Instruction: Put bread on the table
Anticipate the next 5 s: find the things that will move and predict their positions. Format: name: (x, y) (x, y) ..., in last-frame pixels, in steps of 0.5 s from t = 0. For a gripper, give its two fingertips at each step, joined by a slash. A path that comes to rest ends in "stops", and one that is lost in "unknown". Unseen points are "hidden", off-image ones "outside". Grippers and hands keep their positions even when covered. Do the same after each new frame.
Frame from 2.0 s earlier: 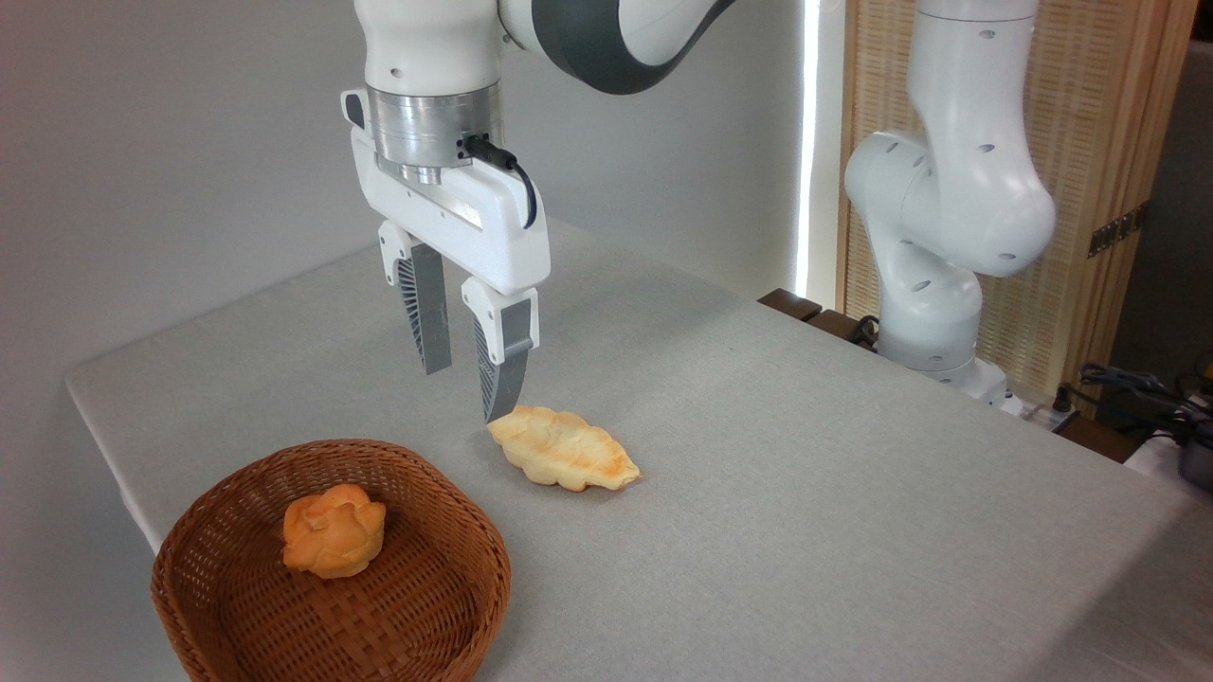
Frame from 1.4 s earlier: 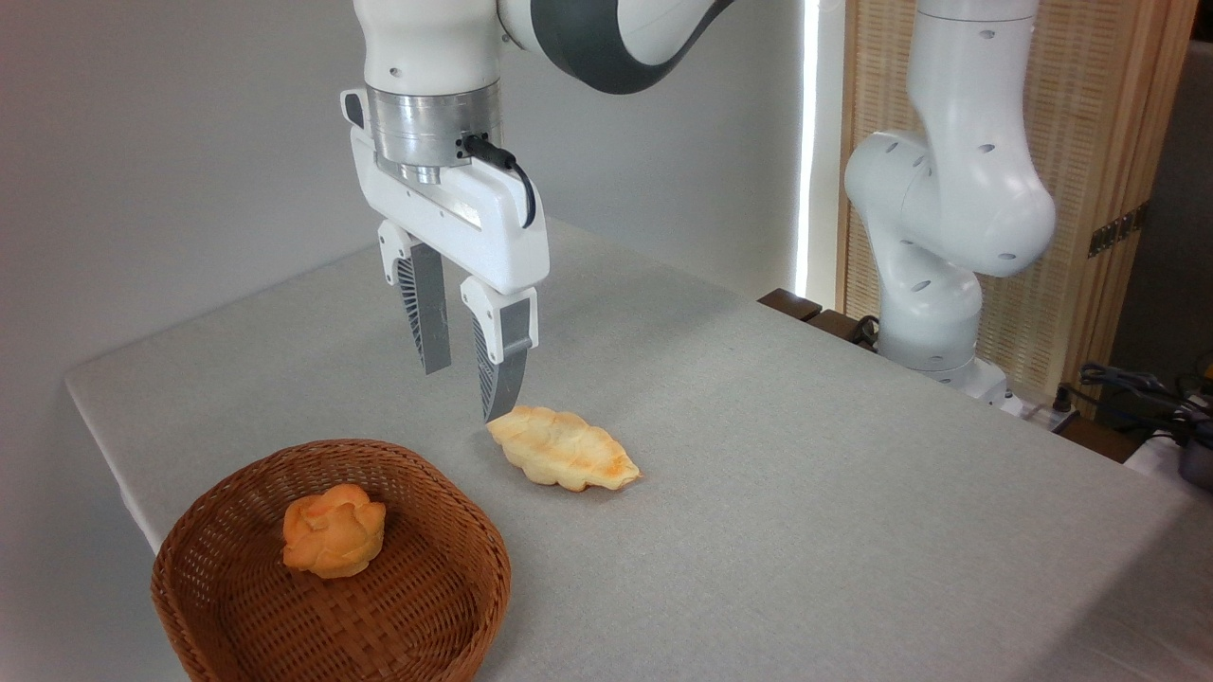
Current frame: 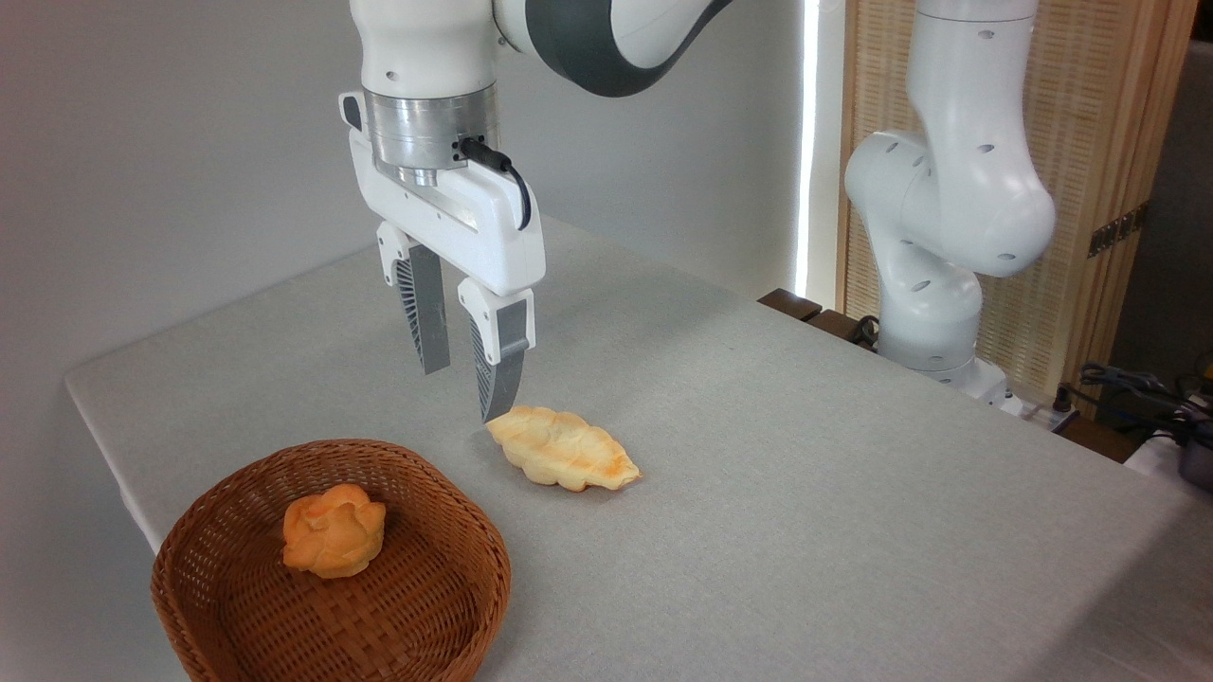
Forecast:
robot gripper: (434, 369)/(495, 417) (434, 369)/(495, 417) (434, 369)/(495, 417) (434, 369)/(495, 417) (436, 373)/(495, 420) (436, 374)/(493, 423) (426, 383)/(483, 433) (411, 395)/(467, 446) (402, 404)/(457, 453) (349, 422)/(392, 479) (298, 472)/(336, 529)

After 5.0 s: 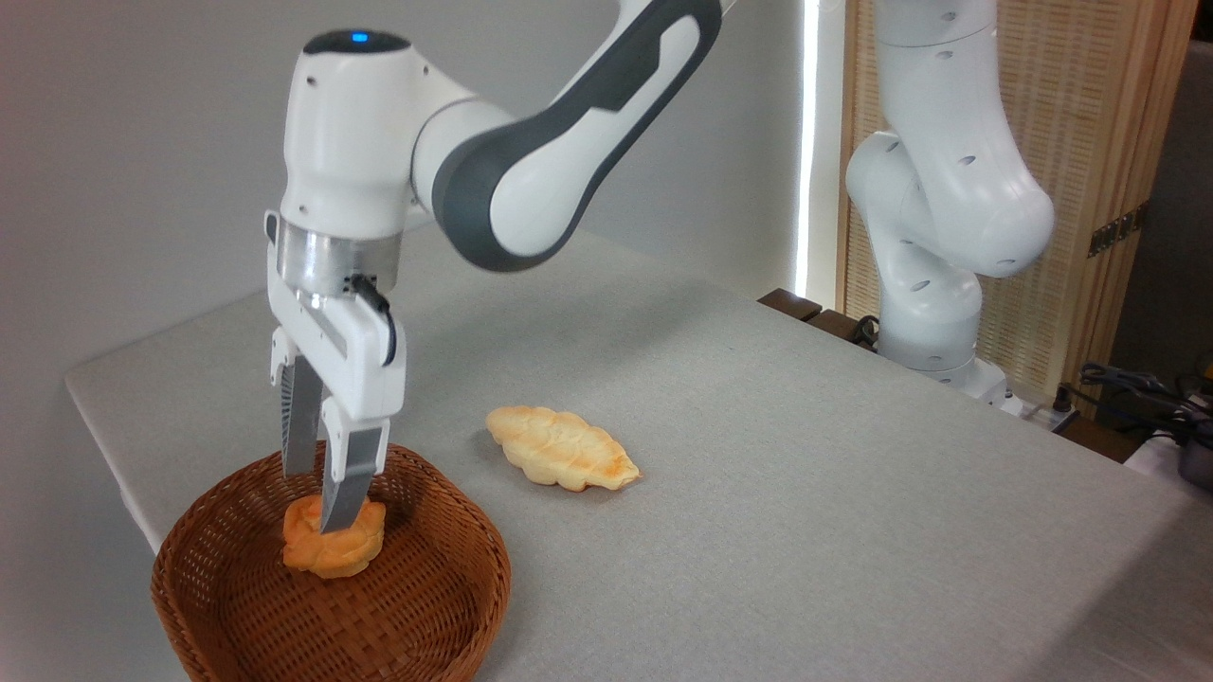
round orange bread roll: (334, 530) (331, 534) (329, 537) (329, 538) (332, 536) (313, 500) (413, 430) (478, 409) (489, 415) (485, 417) (447, 445)
robot gripper: (298, 472)/(336, 529) (306, 486)/(334, 543) (315, 500)/(332, 557) (324, 509)/(329, 562) (324, 515)/(328, 548) (296, 475)/(313, 508) (390, 407)/(417, 438) (451, 392)/(485, 421) (466, 400)/(502, 428) (461, 394)/(506, 432) (436, 385)/(489, 428)

